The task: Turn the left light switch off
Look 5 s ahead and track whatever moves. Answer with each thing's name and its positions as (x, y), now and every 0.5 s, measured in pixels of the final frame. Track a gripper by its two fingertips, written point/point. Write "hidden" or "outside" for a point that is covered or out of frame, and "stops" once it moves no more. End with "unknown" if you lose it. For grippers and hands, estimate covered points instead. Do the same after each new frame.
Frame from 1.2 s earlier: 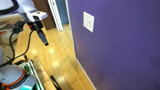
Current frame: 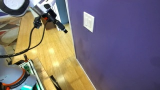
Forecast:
gripper: (67, 33)/(63, 30) (77, 29)/(72, 27) (78, 30)/(73, 27) (81, 28)/(77, 25) (83, 26)/(82, 26) (85, 25)/(85, 25) (85, 26)/(85, 26) (85, 25)/(85, 25) (85, 25)/(85, 25) (78, 28)/(76, 26) (70, 31)/(66, 25)

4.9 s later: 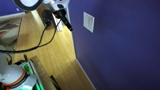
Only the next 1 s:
gripper: (72, 31)/(68, 26) (65, 30)/(62, 24) (62, 28)/(60, 22)

